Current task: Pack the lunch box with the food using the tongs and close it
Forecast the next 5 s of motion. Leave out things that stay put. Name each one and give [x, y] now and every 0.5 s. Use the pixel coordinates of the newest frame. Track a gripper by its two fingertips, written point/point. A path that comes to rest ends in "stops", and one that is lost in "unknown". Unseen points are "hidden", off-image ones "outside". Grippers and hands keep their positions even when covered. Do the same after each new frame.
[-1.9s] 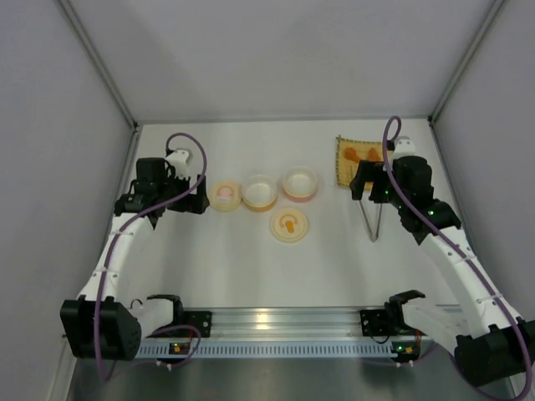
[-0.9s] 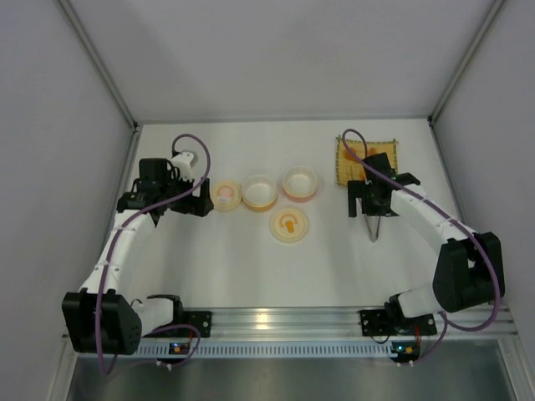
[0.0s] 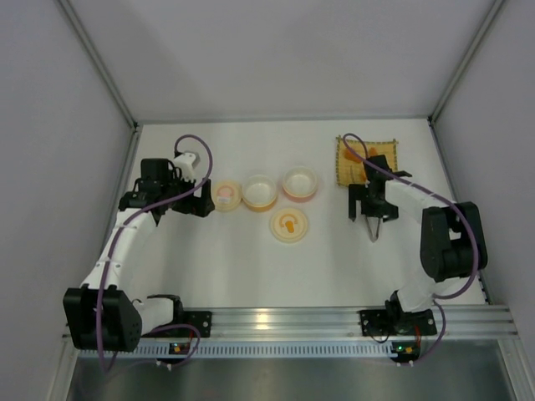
metal tongs: [370, 203] [370, 202] [369, 201] [371, 195] [374, 188] [376, 182] [376, 179] [374, 179] [374, 179] [374, 180] [360, 177]
round orange food piece: [366, 172] [366, 172] [366, 171] [366, 170] [367, 169] [369, 166] [368, 165] [365, 164] [365, 165] [367, 166] [352, 157]
robot's right gripper: [355, 219]/[383, 220] [354, 214]/[381, 216] [359, 210]/[378, 212] [363, 211]/[375, 212] [368, 198]/[378, 199] [373, 186]/[382, 187] [372, 184]/[380, 185] [369, 183]/[376, 184] [371, 183]/[377, 183] [372, 185]/[378, 185] [358, 181]/[365, 181]

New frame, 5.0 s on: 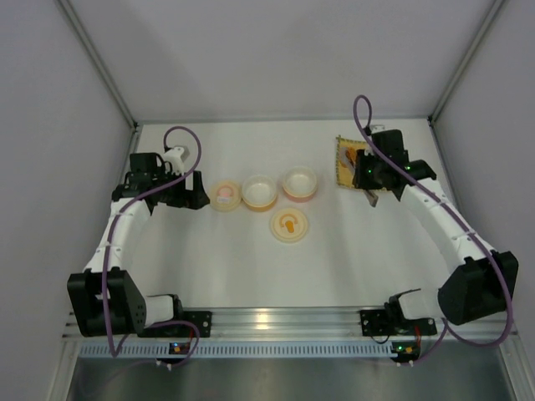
metal tongs: [359, 177] [304, 189] [279, 194] [274, 195] [273, 195] [292, 188] [344, 169] [369, 166] [375, 168] stops
round orange food piece: [351, 156] [289, 173] [260, 180] [256, 180] [257, 188] [259, 192] stops
robot's left gripper: [185, 197]/[209, 201] [179, 196]/[201, 197] stops
robot's right gripper: [355, 182]/[361, 181] [293, 195]/[298, 193] [271, 202]/[276, 199] [270, 203]/[281, 197] [268, 204]/[283, 196] [272, 201]/[287, 193] [347, 162]/[363, 162] [367, 173]/[382, 175] [370, 177]/[386, 179] [368, 174]/[381, 176] [371, 177]/[380, 178]

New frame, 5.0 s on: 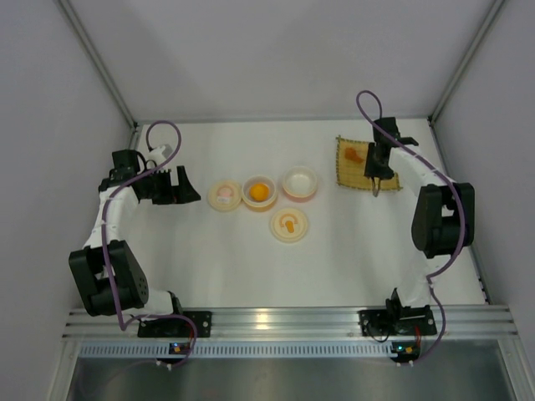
metal tongs: [375, 170] [377, 167] [378, 167] [351, 172] [322, 186] [319, 193] [320, 192] [321, 188] [322, 183] [326, 174] [322, 178]
fried chicken wing: hidden hidden [373, 152] [335, 153] [300, 169] [302, 179] [305, 179] [305, 177] [304, 181] stops
robot's right gripper: [371, 177]/[380, 178] [373, 173]/[382, 174] [374, 173]/[383, 175] [346, 174]/[355, 173] [319, 192]/[327, 190] [320, 201]/[327, 198] [322, 198]/[329, 195] [319, 194]/[330, 189] [321, 190]/[332, 185] [321, 177]/[332, 172] [319, 188]/[328, 184]

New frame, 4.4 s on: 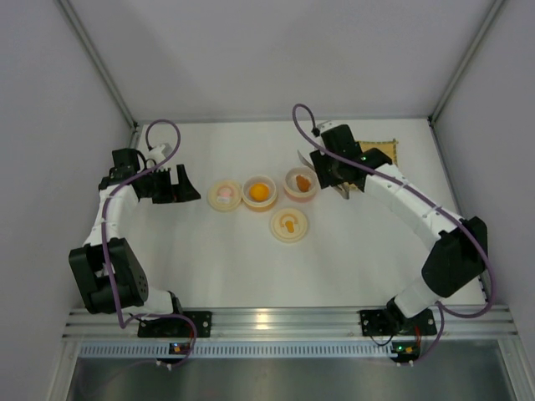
metal tongs: [326, 173] [323, 177] [319, 182] [317, 186] [319, 188] [320, 188] [326, 182] [353, 166] [363, 159] [360, 159] [360, 163]
robot's right gripper: [322, 180]/[334, 175] [319, 185]/[328, 181] [315, 195]/[327, 190] [315, 197]/[327, 191] [319, 195]/[327, 192] [321, 194]/[331, 189] [321, 194]/[333, 188] [345, 169]/[361, 165] [358, 167]/[373, 165] stops

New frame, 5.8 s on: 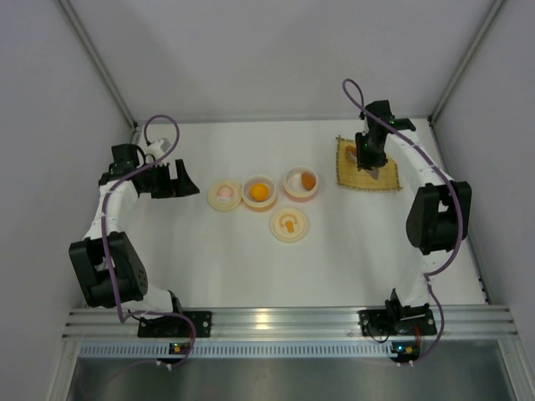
metal tongs: [363, 163] [358, 156] [338, 166] [315, 185] [314, 192] [311, 192] [308, 186] [315, 173] [342, 162] [367, 164] [362, 173]
fried chicken drumstick: [354, 153] [346, 140] [323, 149] [299, 169] [301, 178] [299, 180] [296, 181] stops
robot's right gripper: [361, 169]/[369, 169] [360, 164]/[368, 163] [324, 173]/[333, 171] [314, 192]/[322, 191] [312, 199]/[320, 198] [309, 201]/[317, 200] [303, 197]/[319, 195] [309, 182]/[319, 179] [343, 168]/[353, 166] [371, 177]/[381, 175] [365, 188]/[376, 185]

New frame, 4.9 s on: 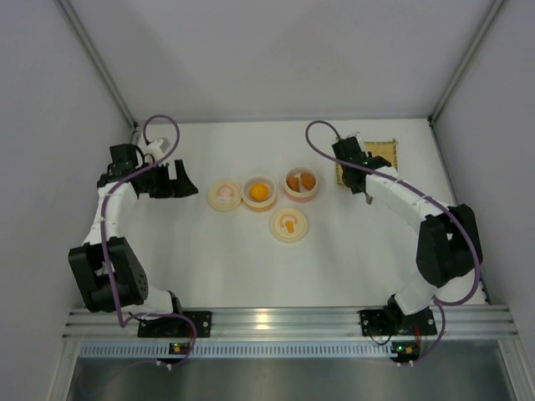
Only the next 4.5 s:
metal tongs: [362, 170] [362, 183] [363, 197] [363, 200] stops
robot's left gripper: [176, 191]/[197, 190] [176, 191]/[197, 190] [176, 191]/[197, 190] [176, 191]/[197, 190] [178, 195]/[198, 199] [235, 209]/[245, 218] [266, 214]/[275, 221] [278, 218]/[287, 224] [282, 214]/[291, 221] [288, 218]/[290, 220]
robot's right gripper: [365, 185]/[375, 182] [364, 197]/[375, 193] [363, 206]/[373, 201] [353, 209]/[374, 201] [337, 175]/[361, 171] [313, 208]/[323, 207] [302, 219]/[310, 219] [298, 219]/[305, 219] stops

